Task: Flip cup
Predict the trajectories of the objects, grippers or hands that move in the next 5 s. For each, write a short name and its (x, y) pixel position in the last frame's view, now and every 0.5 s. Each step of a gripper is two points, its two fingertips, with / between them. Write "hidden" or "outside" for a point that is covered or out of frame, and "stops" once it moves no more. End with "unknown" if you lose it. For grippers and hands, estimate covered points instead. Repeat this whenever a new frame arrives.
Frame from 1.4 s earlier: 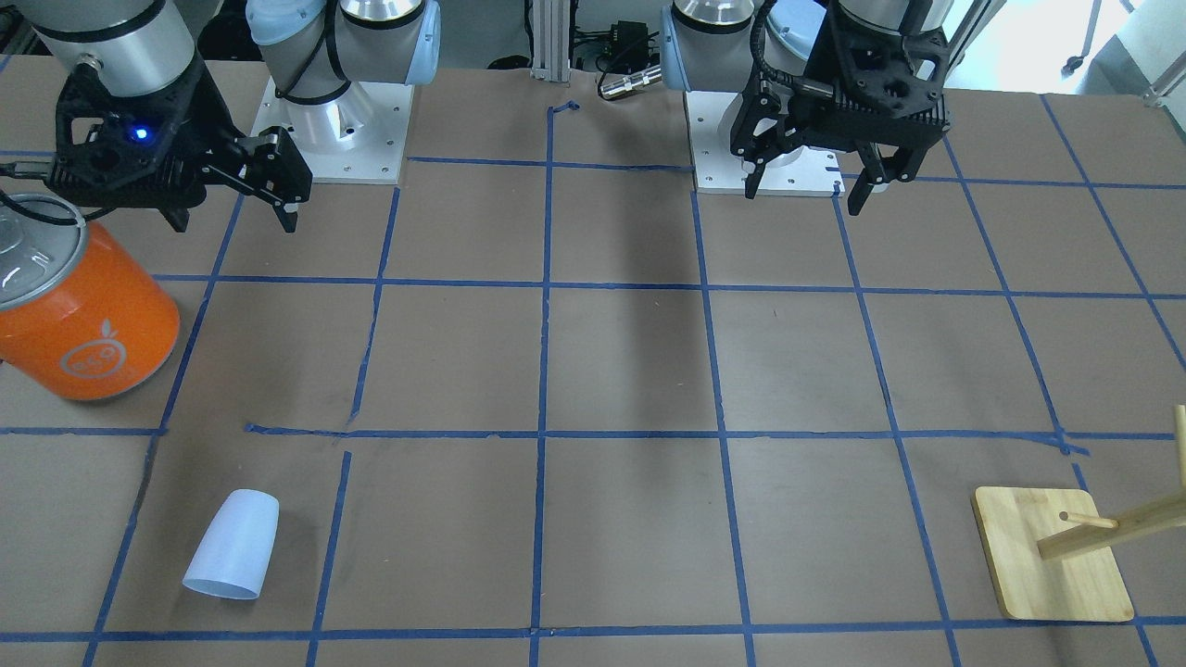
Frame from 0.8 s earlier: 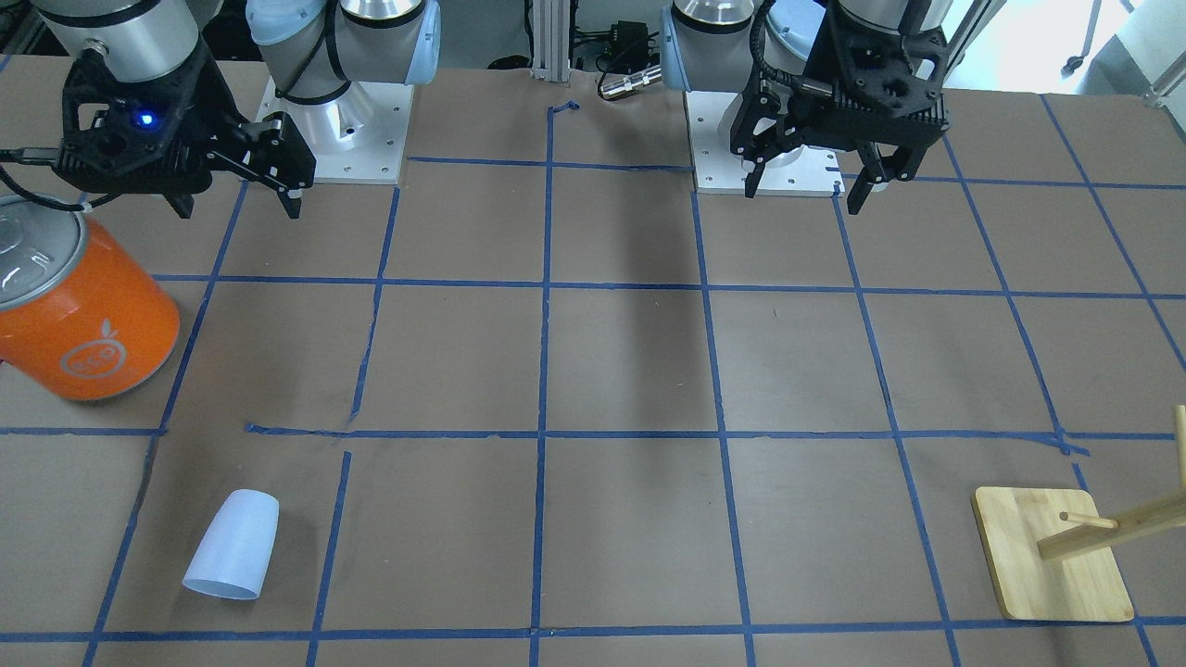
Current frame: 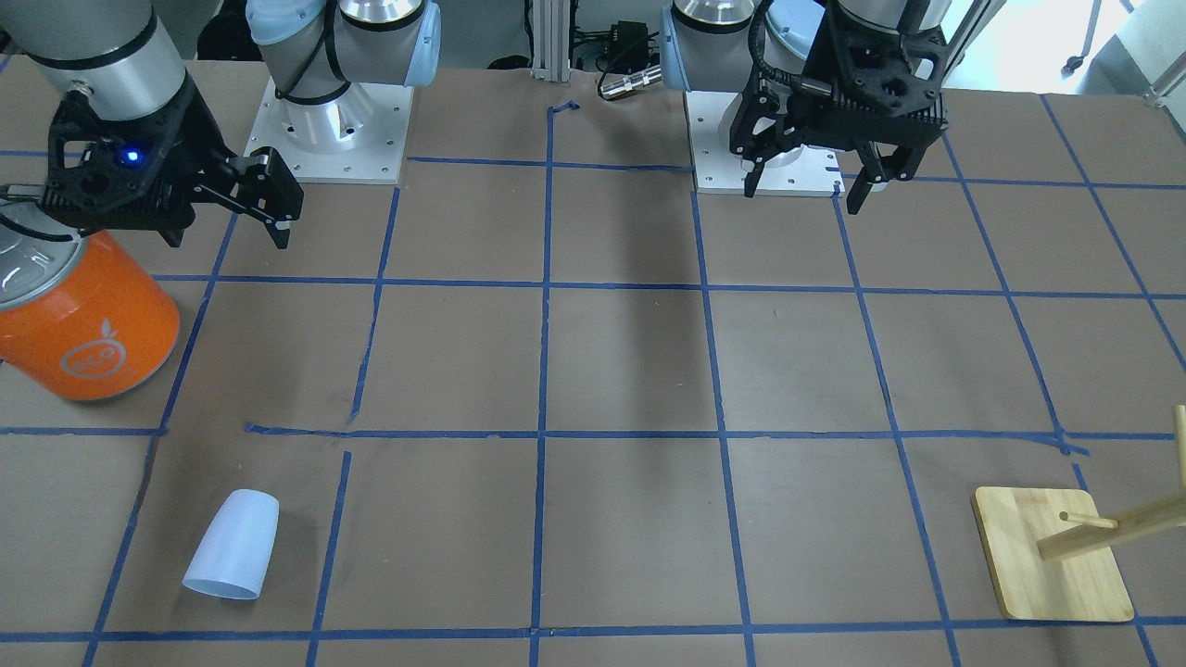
light blue cup: (234, 545) (234, 545) (234, 545) (234, 545) (236, 546) (244, 548) (251, 551) (396, 543) (532, 500) (577, 480) (623, 459)
robot's right gripper: (283, 243)/(185, 241) (290, 307)/(196, 305) (270, 428)/(182, 424) (270, 525)/(188, 519) (283, 550)/(206, 544) (278, 553)/(218, 548) (278, 555)/(211, 554) (435, 521)/(369, 546) (563, 464)/(535, 510) (600, 455)/(602, 501) (615, 452)/(626, 496)

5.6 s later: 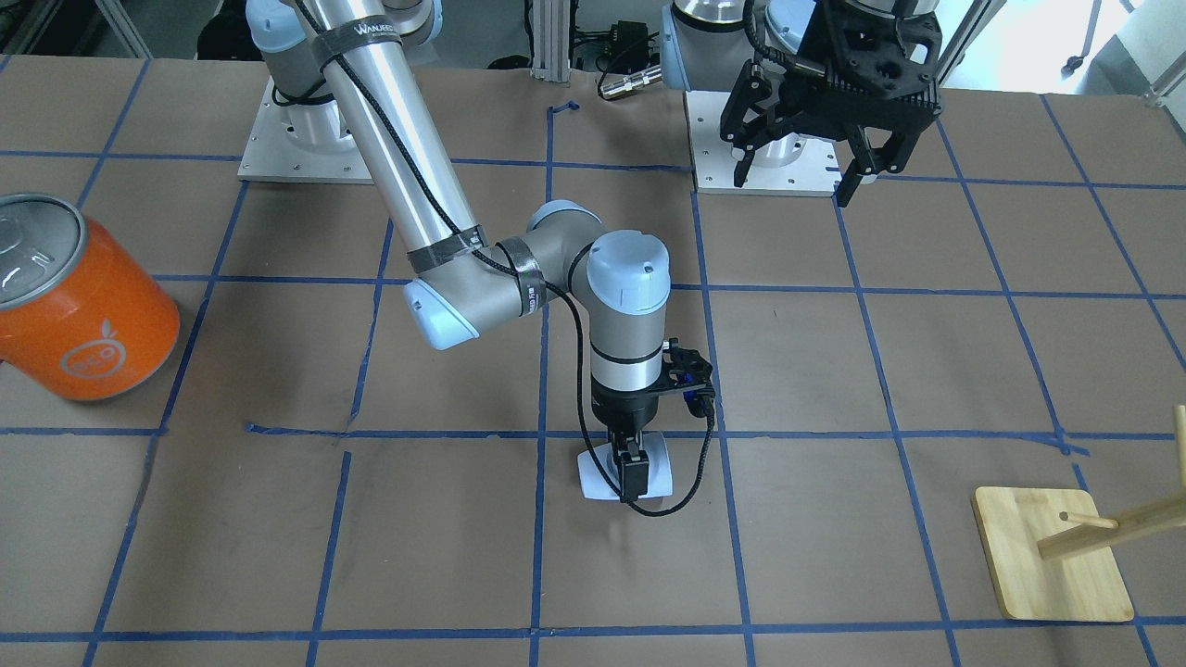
light blue cup: (626, 465) (626, 465) (626, 465) (626, 465) (626, 465) (626, 465) (626, 465) (627, 465) (631, 464) (645, 468) (729, 510)
robot's left gripper: (837, 203)/(744, 186) (837, 204)/(743, 187) (839, 226)/(748, 209) (847, 309)/(767, 291) (786, 421)/(723, 405) (711, 444)/(665, 433) (680, 452)/(642, 446) (664, 455)/(631, 452) (633, 460)/(626, 459) (632, 465)/(629, 465) (692, 497)/(687, 497)
robot's right gripper: (618, 448)/(628, 496) (622, 438)/(625, 494) (578, 407)/(528, 456) (461, 375)/(375, 396) (437, 310)/(347, 311) (425, 323)/(327, 319) (360, 324)/(258, 314) (278, 296)/(171, 285) (285, 246)/(184, 235) (302, 236)/(203, 228) (290, 236)/(190, 226)

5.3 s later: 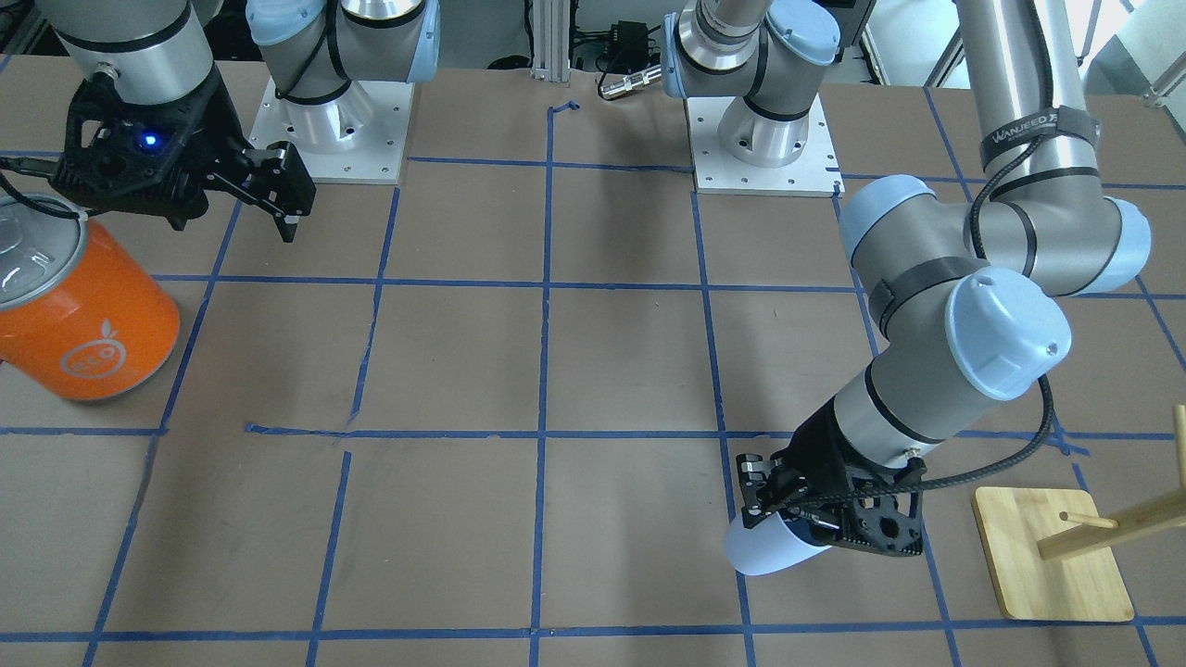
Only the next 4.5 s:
light blue cup: (776, 534) (838, 534) (851, 532) (858, 531) stops
robot's left gripper: (750, 520)/(744, 519) (821, 525)/(814, 523) (827, 529)/(820, 527) (831, 521)/(824, 520) (835, 524)/(829, 522) (876, 514)/(826, 503) (920, 394)/(822, 376) (872, 261)/(772, 248) (848, 244)/(748, 231) (839, 251)/(740, 239)

